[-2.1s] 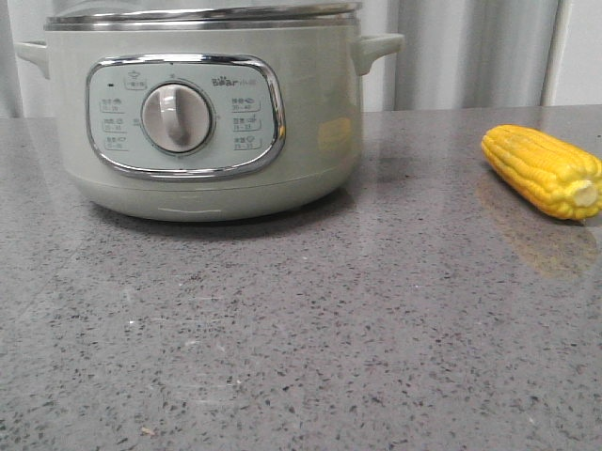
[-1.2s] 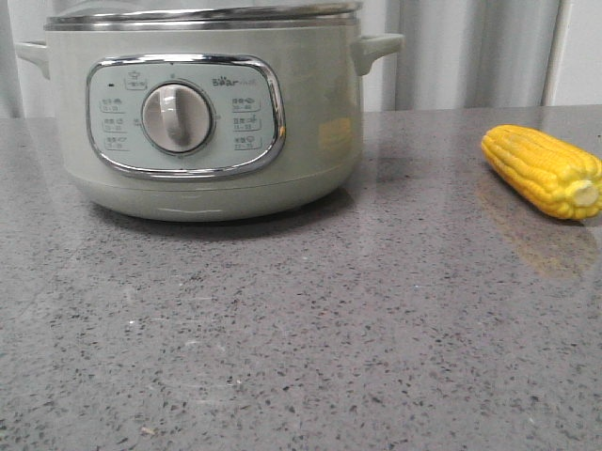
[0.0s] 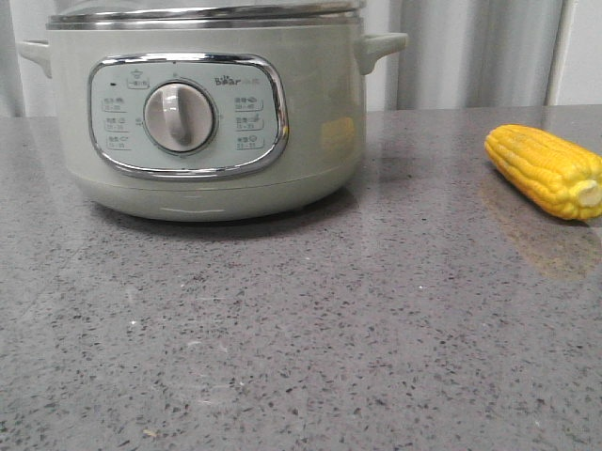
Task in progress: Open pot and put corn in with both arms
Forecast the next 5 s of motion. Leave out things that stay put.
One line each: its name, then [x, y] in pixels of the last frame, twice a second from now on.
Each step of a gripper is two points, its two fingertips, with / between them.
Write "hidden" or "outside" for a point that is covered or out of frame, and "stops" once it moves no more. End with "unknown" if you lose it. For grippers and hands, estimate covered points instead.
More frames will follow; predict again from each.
glass pot lid with steel rim: [203, 8] [203, 8] [203, 8] [203, 8] [203, 8] [203, 8] [203, 8] hidden hidden hidden [3, 169]

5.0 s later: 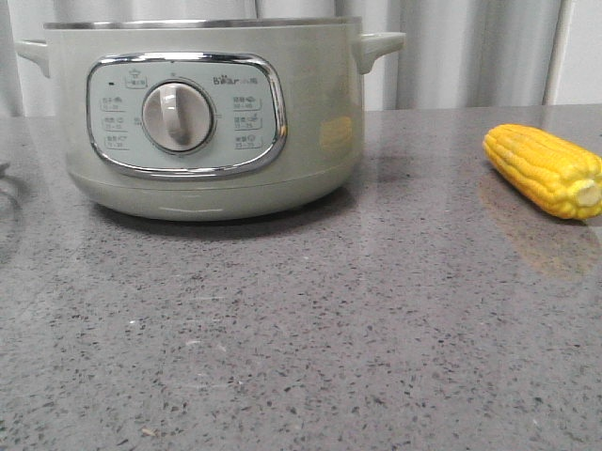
glass pot lid with steel rim: [3, 169] [8, 182] stops
yellow corn cob: [545, 170] [545, 170] [545, 170] [545, 170] [539, 124] hidden [264, 8] hidden hidden hidden hidden
right black gripper: outside outside outside [500, 145]/[583, 150] [512, 141]/[580, 133] outside [218, 7]/[299, 5] outside outside outside outside

